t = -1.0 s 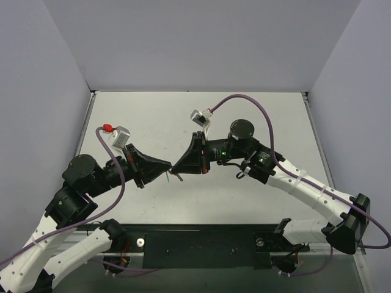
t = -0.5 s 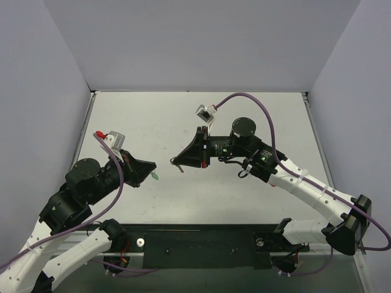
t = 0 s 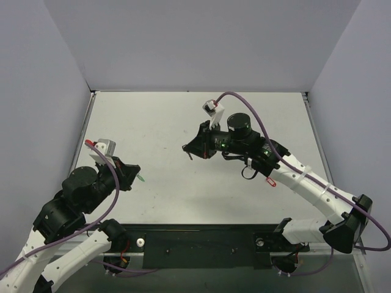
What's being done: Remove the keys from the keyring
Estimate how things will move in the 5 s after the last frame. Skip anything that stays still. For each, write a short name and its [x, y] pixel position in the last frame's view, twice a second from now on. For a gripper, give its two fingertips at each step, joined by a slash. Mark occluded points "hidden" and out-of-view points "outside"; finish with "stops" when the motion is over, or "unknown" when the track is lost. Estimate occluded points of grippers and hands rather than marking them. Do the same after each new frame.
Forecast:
green key tag: [141, 178] [139, 182] [137, 185] [141, 182] [150, 174] [157, 164] [165, 158] [169, 159] stops
silver key: [189, 155] [195, 152] [201, 149] [205, 155] [212, 167] [218, 178] stops
robot's left gripper: [139, 166]/[139, 166] [133, 175]/[133, 175] [134, 175]/[134, 175] [135, 175]/[135, 175] [144, 173]/[144, 173] [155, 155]/[155, 155] [155, 146]/[170, 144] [150, 142]/[167, 141] [133, 165]/[150, 165] [131, 168]/[149, 169] [131, 167]/[149, 169]
robot's right gripper: [185, 148]/[186, 147] [198, 145]/[200, 144] [203, 143]/[204, 142] [195, 144]/[202, 142] [194, 146]/[208, 144] [196, 143]/[217, 142] [196, 143]/[218, 142] [196, 142]/[218, 141] [199, 138]/[222, 139] [201, 136]/[223, 139] [200, 128]/[220, 134]

